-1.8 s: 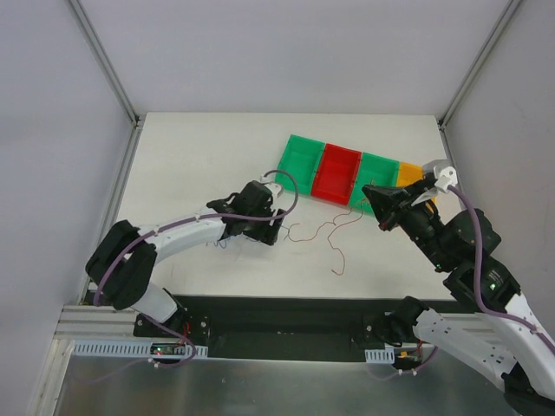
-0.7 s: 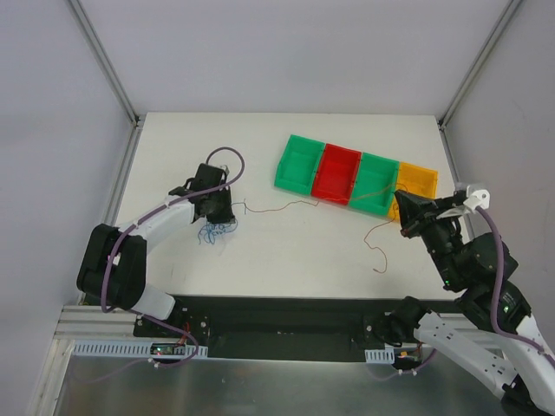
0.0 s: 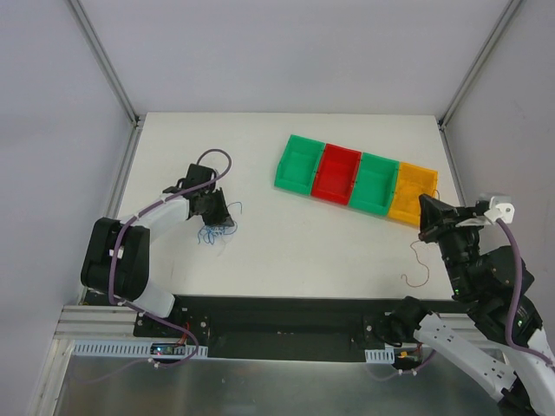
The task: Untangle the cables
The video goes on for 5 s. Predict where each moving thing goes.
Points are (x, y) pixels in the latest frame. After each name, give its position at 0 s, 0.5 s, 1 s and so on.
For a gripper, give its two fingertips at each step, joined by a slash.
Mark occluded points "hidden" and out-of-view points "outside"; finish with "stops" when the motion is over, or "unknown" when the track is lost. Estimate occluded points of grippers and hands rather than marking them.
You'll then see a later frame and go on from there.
red-orange cable: (422, 244) (379, 221) (376, 183) (391, 174) (386, 174) (379, 180) (377, 187) (377, 186) (377, 181) stops
robot's left gripper: (233, 223)/(234, 223) (231, 195)/(251, 191) (235, 172)/(255, 172) (242, 185)/(259, 184) (245, 189)/(261, 186) (246, 189)/(262, 187) (247, 188)/(262, 185) (246, 186)/(261, 184) (244, 186)/(260, 184) (225, 180)/(245, 178) (198, 211)/(219, 197)
robot's right gripper: (422, 194)/(422, 194) (402, 178)/(402, 178) (398, 130)/(398, 130) (412, 118)/(412, 118) (393, 137)/(393, 137) (391, 145)/(391, 145) (377, 171)/(377, 171) (369, 173)/(371, 174) (367, 173)/(381, 174) (310, 181)/(330, 176) (242, 239)/(257, 235)

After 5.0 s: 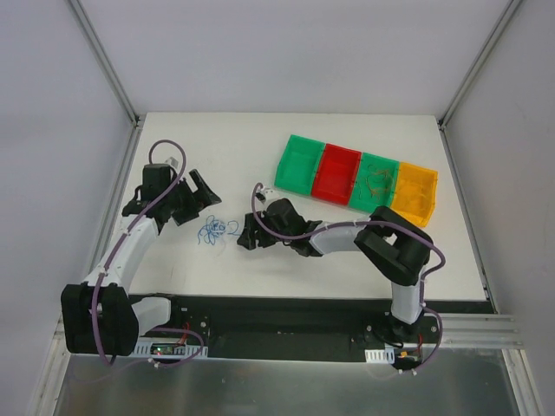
white cable: (221, 237) (222, 236) (222, 235) (223, 231) (221, 213) (207, 204) (181, 195) (210, 197) (229, 193) (238, 186) (238, 185)
blue cable: (232, 228) (228, 228) (225, 228) (228, 224) (241, 210) (257, 205) (306, 214) (309, 221) (301, 225) (284, 228) (284, 230)
blue cable: (212, 231) (213, 231) (214, 232) (216, 231) (219, 213) (229, 205) (249, 201) (263, 214) (267, 218) (264, 214) (261, 214)
robot's left gripper: (199, 213)/(220, 199) (213, 230)/(229, 219) (215, 230)/(227, 224) (222, 227)/(223, 226) (207, 203)/(208, 203) (160, 190)/(162, 189) (120, 184)/(121, 184) (178, 182)/(179, 182) (220, 178)/(221, 178) (224, 173)/(225, 174) (226, 171)/(226, 171)
robot's right gripper: (239, 241)/(254, 236) (229, 237)/(241, 234) (233, 235)/(240, 234) (240, 236)/(240, 236) (278, 224)/(278, 224) (349, 203)/(349, 203) (387, 212)/(387, 212) (384, 213)/(384, 213) (293, 211)/(302, 208) (270, 223)/(286, 210) (252, 223)/(261, 213)

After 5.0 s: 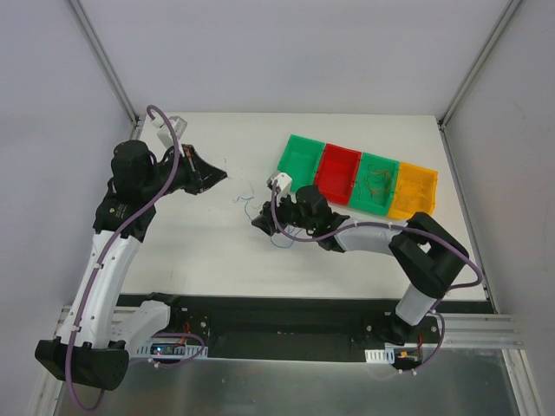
white cable: (238, 185) (213, 120) (246, 124) (284, 146) (299, 163) (297, 170) stops
blue cable: (284, 231) (284, 229) (294, 227) (304, 228) (309, 229) (309, 229) (310, 228) (310, 228) (302, 226) (290, 226) (284, 222)
blue cable: (261, 214) (280, 218) (291, 228) (302, 233) (306, 236) (306, 236) (306, 236) (305, 236) (294, 227) (283, 225) (279, 221)
robot's left gripper: (226, 171)/(226, 171) (198, 116)/(199, 116) (238, 115)/(239, 115) (288, 137)/(289, 137) (296, 156)/(302, 155) (283, 162)/(293, 163) (285, 232)/(297, 233) (300, 239)/(302, 239) (290, 219)/(291, 219) (275, 215)/(276, 216) (277, 213)/(277, 214)
robot's right gripper: (253, 221)/(259, 214) (278, 220)/(278, 220) (296, 223)/(296, 223) (311, 226)/(311, 226) (313, 223)/(313, 223) (311, 226)/(311, 226) (312, 224)/(312, 224) (313, 224)/(313, 224) (317, 223)/(319, 223) (306, 224)/(325, 221) (282, 234)/(294, 226)

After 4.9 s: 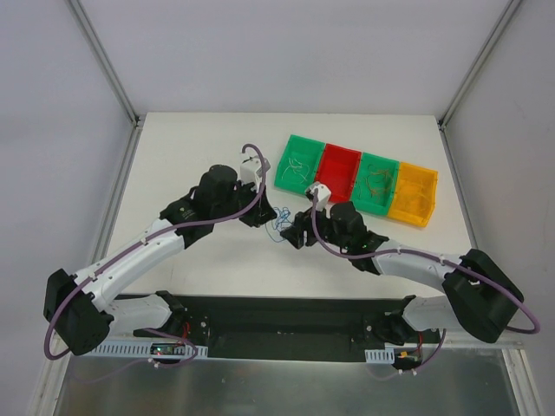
blue cable: (283, 223) (289, 214) (307, 216) (312, 216) (324, 194) (332, 181) stops
blue cable: (279, 223) (278, 212) (269, 218) (265, 222) stops
robot's left gripper: (276, 214)/(277, 214) (277, 212)/(278, 213) (196, 179)/(198, 179) (186, 178)/(189, 178) (241, 169)/(266, 176) (244, 177)/(267, 187) (241, 181)/(263, 185) (243, 181)/(263, 185) (243, 179)/(264, 183) (243, 181)/(263, 183) (229, 175)/(252, 178)
robot's right gripper: (281, 232)/(292, 224) (294, 225)/(294, 225) (326, 205)/(326, 205) (331, 220)/(331, 220) (343, 176)/(343, 176) (369, 131)/(369, 131) (352, 157)/(352, 157) (344, 162)/(344, 162) (334, 167)/(350, 166) (272, 209)/(286, 196) (264, 231)/(279, 217)

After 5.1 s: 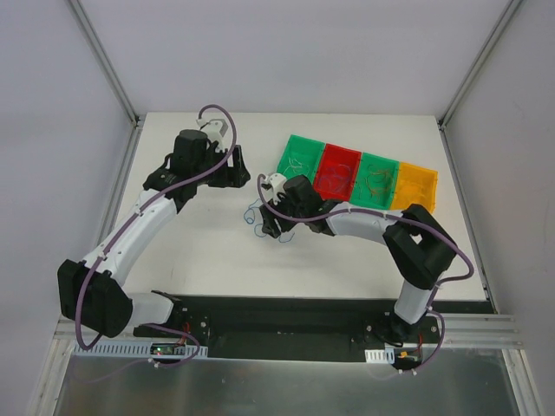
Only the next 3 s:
blue cable: (265, 222) (265, 222) (294, 188) (324, 155) (340, 157) (335, 170) (333, 177)
robot's right gripper: (264, 230)/(276, 218) (270, 226)/(271, 225) (282, 195)/(282, 195) (332, 136)/(332, 136) (346, 133)/(346, 133) (339, 160)/(339, 160) (336, 157)/(354, 156)

